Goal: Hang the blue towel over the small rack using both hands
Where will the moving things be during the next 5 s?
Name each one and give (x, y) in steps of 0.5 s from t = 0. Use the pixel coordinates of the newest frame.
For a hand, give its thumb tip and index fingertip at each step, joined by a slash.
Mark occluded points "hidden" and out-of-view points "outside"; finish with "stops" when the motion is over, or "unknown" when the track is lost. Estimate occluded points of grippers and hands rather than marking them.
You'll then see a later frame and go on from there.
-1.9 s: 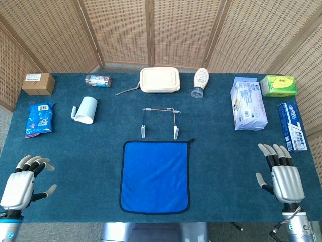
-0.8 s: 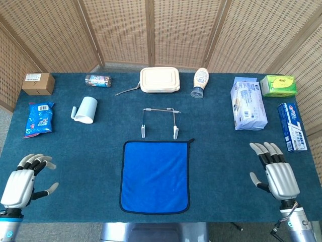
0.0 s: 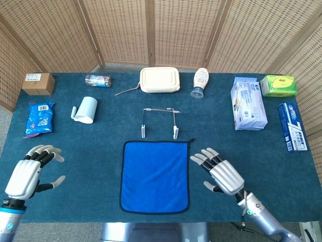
right hand: (204, 183)/(191, 157) (192, 184)/(176, 162) (190, 181)/(172, 160) (187, 180)/(168, 158) (186, 178)/(167, 156) (189, 177)/(170, 155) (186, 178)/(165, 156) (182, 177)/(160, 156) (176, 176)/(158, 160) (173, 174)/(161, 167) (173, 173)/(165, 170)

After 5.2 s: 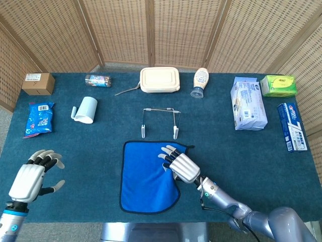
left hand: (64, 181)/(63, 167) (71, 181)/(71, 167) (81, 180)/(83, 165) (99, 178)/(107, 165) (110, 179)/(120, 168) (116, 179)/(127, 169) (120, 179)/(132, 169) (121, 179)/(133, 168) (121, 179)/(134, 167) (124, 178)/(141, 164) (128, 177)/(144, 163)

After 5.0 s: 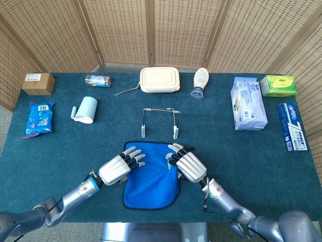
blue towel: (153, 174) (154, 174) (155, 173) (155, 172) (155, 171) (152, 169) (150, 164) (149, 145) (150, 128) (154, 112) (155, 109)
left hand: (127, 177)/(144, 163) (131, 176)/(146, 165) (135, 175)/(146, 167) (135, 174)/(141, 171) (132, 171)/(136, 169) (126, 167)/(131, 164) (123, 156)/(129, 153) (122, 138)/(128, 133) (126, 118)/(132, 113) (130, 102)/(137, 98) (133, 99)/(139, 95)
right hand: (178, 172)/(170, 169) (179, 171)/(171, 168) (180, 170)/(171, 167) (181, 169)/(172, 165) (180, 169)/(171, 166) (178, 168)/(169, 163) (178, 158)/(168, 152) (178, 139)/(168, 132) (178, 120)/(168, 113) (181, 103)/(172, 95) (180, 99)/(172, 92)

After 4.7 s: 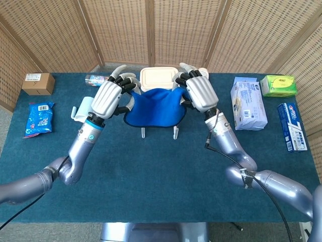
blue towel: (155, 108) (155, 110) (155, 111) (154, 112) (153, 113) (153, 113) (153, 113) (154, 114) (155, 114) (160, 113) (162, 112)
left hand: (133, 98)/(139, 94) (132, 99)/(138, 95) (131, 101)/(136, 97) (129, 103)/(134, 100) (127, 105)/(132, 101) (126, 105)/(131, 101) (124, 105)/(129, 101) (122, 105)/(127, 102) (122, 106)/(127, 103) (126, 108)/(131, 104) (127, 107)/(132, 104)
right hand: (181, 98)/(173, 91) (179, 100)/(171, 93) (178, 101)/(171, 95) (178, 103)/(171, 97) (178, 105)/(171, 99) (180, 106)/(172, 100) (183, 106)/(176, 101) (186, 107)/(179, 102) (188, 108)/(181, 102) (192, 107)/(186, 101) (194, 106)/(188, 100)

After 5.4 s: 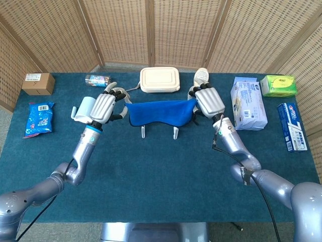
blue towel: (162, 112) (163, 112) (165, 112) (168, 112) (169, 112) (170, 112) (171, 112) (171, 112) (168, 112) stops
left hand: (126, 107)/(131, 103) (127, 107)/(132, 104) (130, 107)/(134, 104) (132, 108)/(136, 105) (134, 108)/(138, 105) (135, 109)/(139, 106) (135, 109)/(139, 106) (135, 109)/(139, 106) (132, 107)/(136, 104) stops
right hand: (194, 106)/(188, 100) (196, 106)/(190, 100) (198, 106)/(192, 100) (200, 106)/(194, 99) (202, 106)/(196, 99) (203, 106)/(197, 99) (203, 106)/(197, 99) (204, 106)/(198, 99) (201, 106)/(195, 100) stops

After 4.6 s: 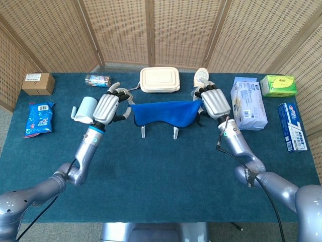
blue towel: (166, 113) (165, 113) (165, 113) (165, 113) (165, 113) (166, 113) (165, 113) (162, 115) (162, 118) stops
left hand: (130, 107)/(134, 105) (129, 107)/(133, 105) (128, 107)/(133, 105) (128, 107)/(132, 105) (127, 107)/(131, 105) (129, 108)/(133, 105) (128, 108)/(133, 105) (127, 109)/(130, 106) (127, 109)/(132, 100) (128, 112)/(131, 93) (128, 115)/(130, 87)
right hand: (200, 107)/(194, 101) (199, 108)/(194, 101) (199, 108)/(194, 102) (199, 108)/(193, 102) (199, 108)/(193, 102) (200, 108)/(195, 101) (200, 108)/(194, 102) (198, 107)/(192, 99) (198, 107)/(190, 90) (197, 109)/(190, 85) (197, 111)/(190, 83)

